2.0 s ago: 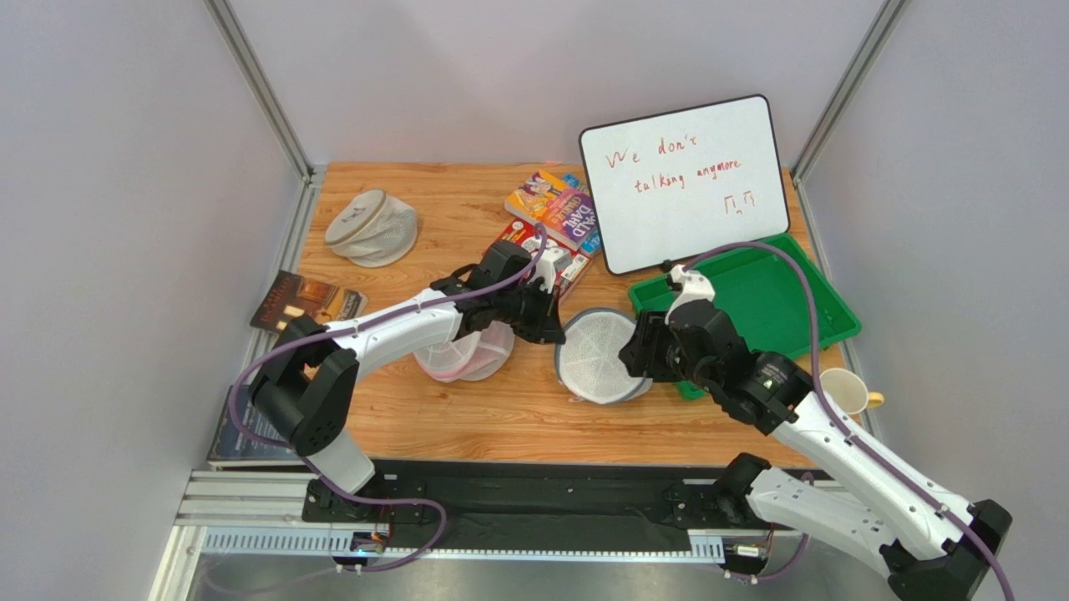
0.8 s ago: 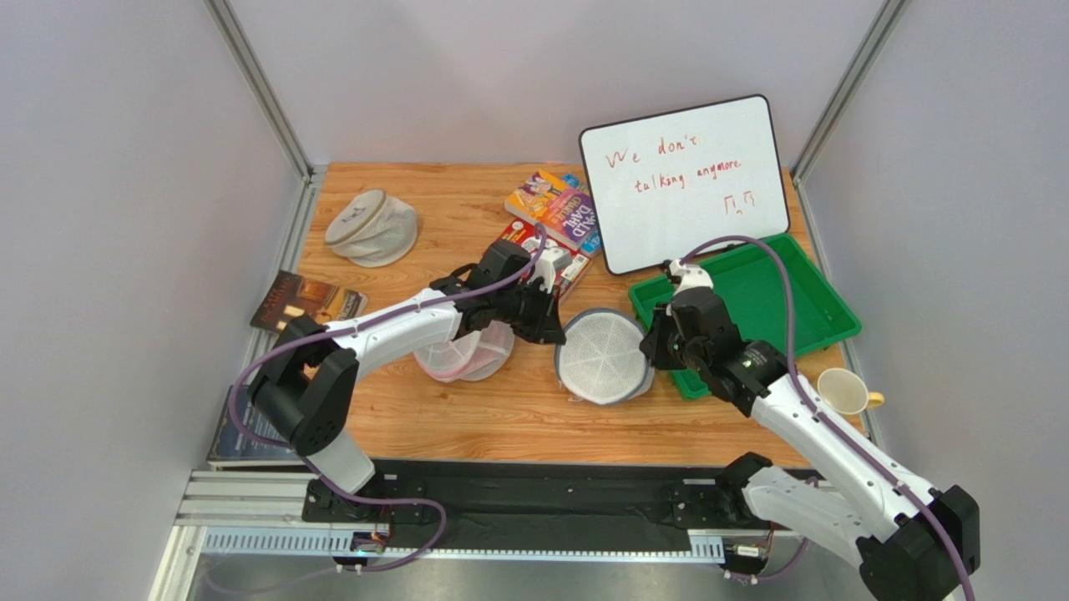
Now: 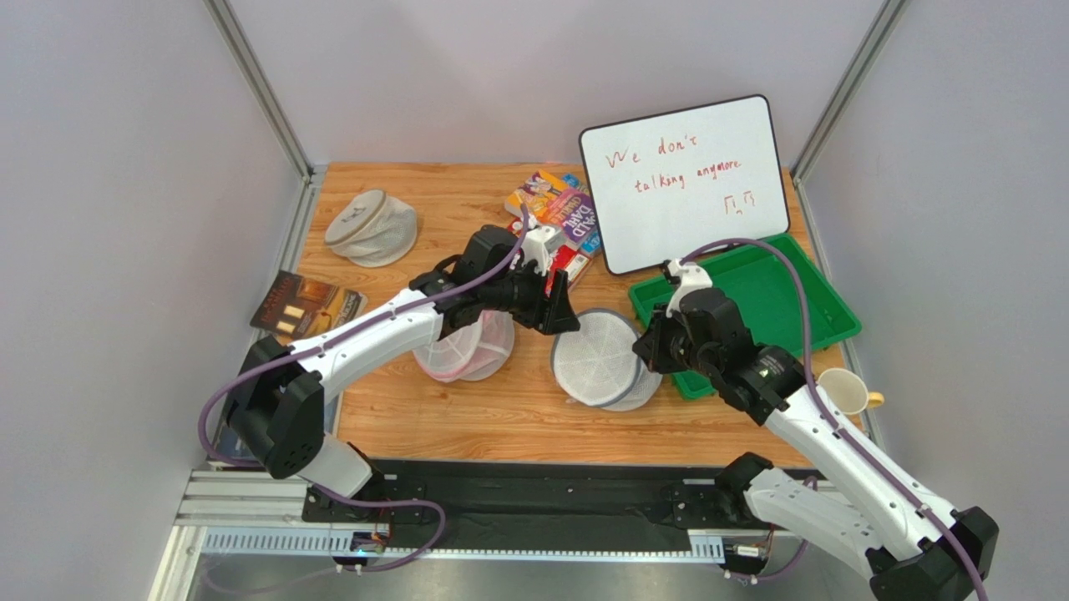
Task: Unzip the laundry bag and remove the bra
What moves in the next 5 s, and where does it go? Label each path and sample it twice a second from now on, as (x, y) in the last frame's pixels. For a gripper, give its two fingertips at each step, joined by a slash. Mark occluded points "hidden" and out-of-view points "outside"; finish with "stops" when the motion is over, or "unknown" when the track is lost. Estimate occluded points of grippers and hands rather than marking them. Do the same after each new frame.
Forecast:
white mesh laundry bag with grey-blue trim: (605, 359) (606, 365) (606, 368) (606, 371) (606, 374) (604, 371) (602, 371) (598, 369) (592, 369) (573, 389) (576, 387)
robot's left gripper: (558, 315)/(579, 326) (567, 307)/(588, 316) (566, 309)/(588, 317) (569, 312)/(590, 320) (576, 312)/(596, 320) (587, 319)/(602, 324) (601, 321)/(604, 322) stops
robot's right gripper: (637, 347)/(637, 347) (631, 350)/(638, 349) (631, 351)/(637, 350) (629, 354)/(642, 353) (636, 359)/(636, 359) (631, 362)/(631, 362) (625, 365)/(625, 365) (587, 370)/(588, 370) (534, 409)/(547, 396) (539, 392)/(562, 367) (591, 343)/(623, 330)

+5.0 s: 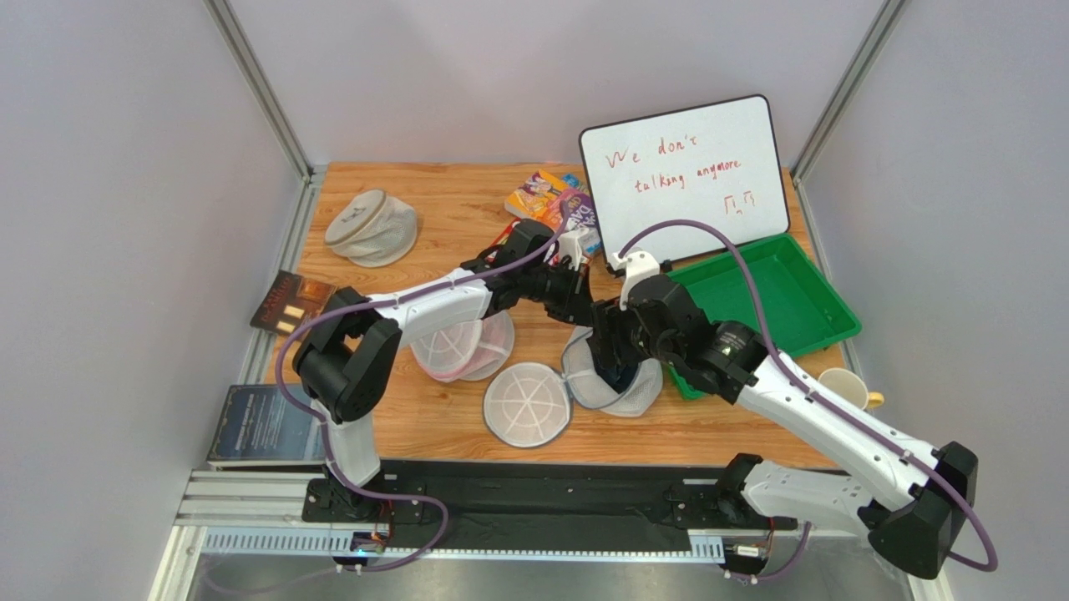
navy blue bra: (615, 362) (615, 362) (615, 361) (615, 358) (613, 356) (607, 357) (602, 357) (608, 332) (638, 297) (707, 264) (756, 278)
robot's right gripper: (593, 343)/(624, 331) (596, 344)/(624, 332) (606, 338)/(636, 327) (614, 333)/(639, 323) (629, 324)/(629, 323) (604, 343)/(604, 343) (602, 352)/(602, 352) (636, 316)/(636, 316) (681, 260)/(682, 260) (768, 232)/(768, 232) (787, 263)/(787, 263)

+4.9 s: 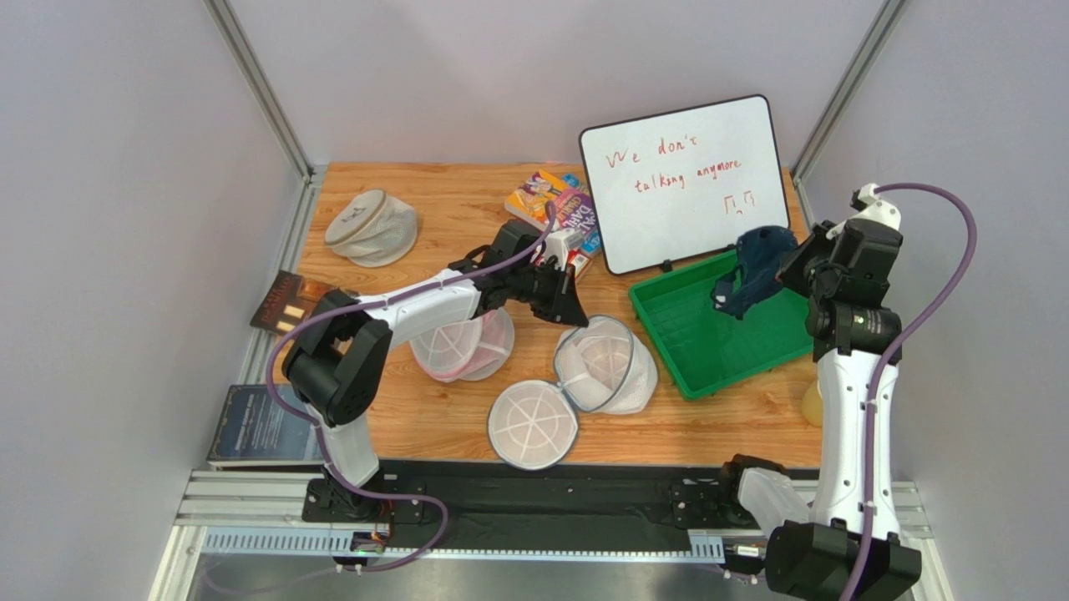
white mesh laundry bag with grey-blue trim: (576, 391) (576, 391) (576, 392) (576, 392) (576, 392) (576, 392) (576, 392) (576, 392) (565, 394) (556, 399) (589, 390)
navy blue bra: (757, 269) (755, 308) (755, 320) stops
robot's left gripper: (587, 323)/(587, 323) (586, 324)/(586, 324) (583, 324)/(587, 326) (545, 292)/(574, 300) (451, 279)/(487, 280) (429, 285)/(468, 286) (427, 287)/(467, 288) (425, 287)/(465, 288) (419, 290)/(459, 292) (418, 288)/(458, 291) (474, 318)/(511, 330)
robot's right gripper: (789, 257)/(789, 257) (777, 268)/(812, 292) (722, 258)/(758, 270) (558, 351)/(587, 333) (504, 462)/(523, 440) (497, 486)/(513, 464) (503, 470)/(518, 450) (511, 463)/(518, 453) (493, 445)/(493, 445) (526, 384)/(527, 384) (569, 377)/(570, 377)

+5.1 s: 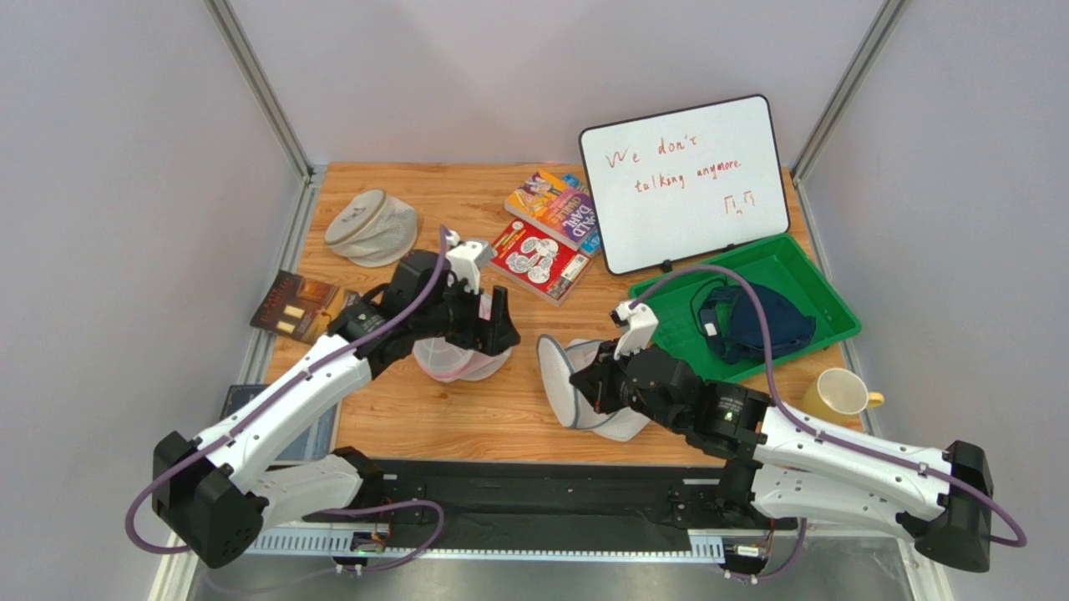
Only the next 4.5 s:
white mesh laundry bag with grey-blue trim: (595, 389) (616, 389) (621, 392) (623, 396) stops
robot's left gripper: (483, 326)/(519, 338) (536, 353)/(568, 367) (575, 364)/(605, 379) (612, 373)/(640, 391) (628, 381)/(655, 399) (632, 395)/(657, 413) (601, 357)/(631, 382) (460, 287)/(499, 291) (358, 297)/(407, 293) (353, 307)/(402, 303)
robot's right gripper: (574, 378)/(574, 378) (599, 375)/(600, 375) (614, 369)/(644, 368) (645, 359)/(678, 360) (653, 363)/(676, 366) (657, 375)/(682, 380) (657, 362)/(687, 367) (689, 317)/(716, 328) (733, 301)/(760, 315) (730, 305)/(758, 318)

